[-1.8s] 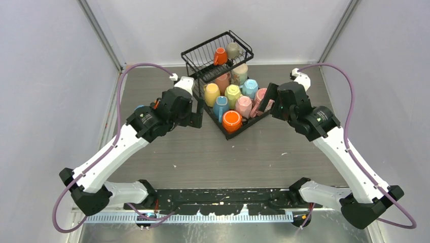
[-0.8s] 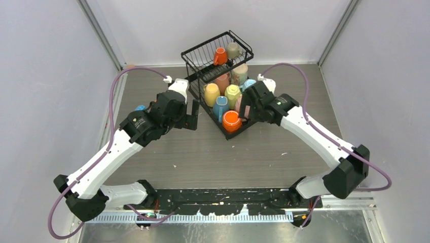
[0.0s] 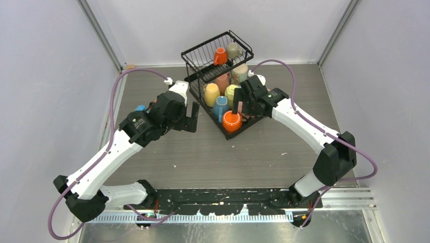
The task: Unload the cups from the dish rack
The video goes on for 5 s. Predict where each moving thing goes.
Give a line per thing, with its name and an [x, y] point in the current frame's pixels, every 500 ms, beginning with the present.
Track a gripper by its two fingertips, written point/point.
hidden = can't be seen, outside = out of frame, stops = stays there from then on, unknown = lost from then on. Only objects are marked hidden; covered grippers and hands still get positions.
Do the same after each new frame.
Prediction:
robot's right gripper: [235, 112]/[255, 113] [225, 117]/[244, 116] [222, 119]/[240, 115] [221, 119]/[239, 114] [221, 118]/[239, 115] stops

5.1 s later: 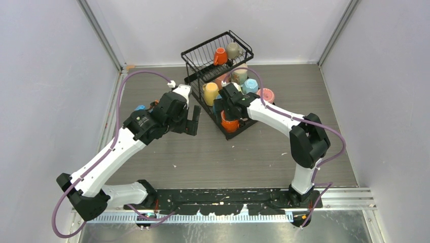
large orange mug with black handle: [230, 121] [230, 120] [231, 119] [232, 117] [232, 116] [232, 116] [229, 116] [224, 112] [219, 109] [213, 105] [208, 102]
robot's left gripper: [174, 121]/[196, 126] [176, 122]/[198, 127] [177, 123]/[199, 128] [178, 123]/[200, 128] [183, 129]/[204, 129] [191, 132]/[208, 126] [198, 131]/[210, 125] [203, 123]/[211, 118] [206, 112]/[211, 109] [207, 107]/[209, 104] [207, 102]/[208, 101]
robot's right gripper: [220, 121]/[239, 117] [221, 121]/[239, 117] [222, 122]/[240, 118] [223, 120]/[241, 116] [224, 119]/[242, 115] [224, 119]/[243, 115] [222, 118]/[241, 115] [218, 110]/[237, 112] [213, 106]/[230, 110] [211, 98]/[225, 107] [206, 92]/[216, 104]

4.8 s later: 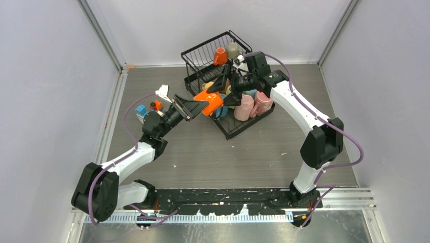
large orange mug with black handle: [208, 103] [206, 102] [203, 102] [189, 116] [176, 131] [171, 141] stops
robot's left gripper: [207, 104]/[208, 102] [207, 102]/[207, 101] [206, 102]/[206, 101] [197, 107]/[197, 107] [182, 128]/[184, 128] [180, 140]/[181, 140] [180, 141]/[182, 141] [180, 139]/[184, 139] [176, 136]/[188, 134] [174, 127]/[193, 123] [176, 123]/[194, 121]
robot's right gripper: [207, 93]/[218, 104] [205, 92]/[214, 105] [207, 92]/[215, 105] [210, 96]/[221, 107] [223, 101]/[238, 109] [233, 108]/[250, 115] [234, 111]/[251, 117] [234, 112]/[252, 118] [236, 113]/[253, 119] [238, 115]/[257, 121] [225, 111]/[243, 115]

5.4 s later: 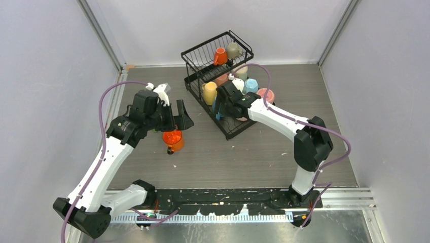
robot's left gripper: [174, 124]/[193, 123] [173, 123]/[192, 122] [173, 124]/[191, 122] [174, 124]/[192, 123] [174, 125]/[193, 124] [176, 126]/[194, 124] [176, 126]/[194, 124] [176, 126]/[194, 124] [180, 126]/[197, 122] [182, 124]/[198, 118] [188, 120]/[203, 113]
robot's right gripper: [217, 111]/[230, 113] [216, 109]/[225, 111] [217, 109]/[225, 111] [220, 115]/[228, 116] [220, 115]/[226, 115] [220, 115]/[227, 115] [221, 117]/[227, 117] [222, 117]/[226, 117] [223, 119]/[226, 118] [224, 116]/[227, 116] [225, 114]/[229, 114]

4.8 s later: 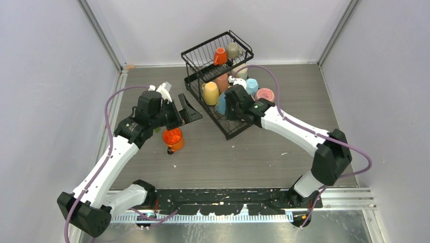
tall blue mug: [224, 103] [220, 102] [216, 97] [212, 94] [211, 94] [210, 98] [203, 106] [200, 129] [198, 136] [196, 137] [194, 138]
robot's left gripper: [186, 122]/[201, 115] [194, 116]/[207, 108] [202, 102]/[206, 91] [208, 92]/[207, 85] [209, 88]/[208, 87] [209, 91]/[209, 90] [206, 103]/[207, 102] [207, 128]/[209, 128] [206, 134]/[208, 134] [204, 137]/[206, 138] [202, 139]/[204, 139]
robot's right gripper: [226, 114]/[230, 114] [221, 116]/[224, 116] [213, 109]/[215, 110] [207, 105]/[208, 106] [206, 106]/[207, 107] [208, 106]/[218, 111] [230, 113]/[246, 118] [240, 113]/[258, 119] stops

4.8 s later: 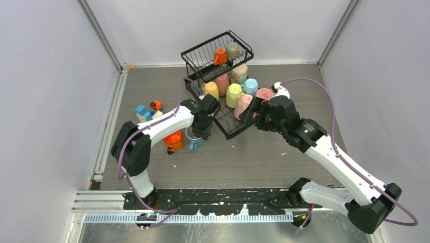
robot's left gripper: [203, 138]/[205, 139] [201, 141]/[202, 142] [198, 141]/[203, 142] [194, 134]/[209, 137] [192, 127]/[212, 131] stops
robot's right gripper: [240, 116]/[259, 121] [239, 117]/[257, 122] [237, 118]/[256, 123] [237, 118]/[256, 123] [240, 106]/[260, 111] [235, 101]/[254, 103] [235, 100]/[255, 100] [235, 102]/[254, 102] [230, 104]/[250, 104] stops

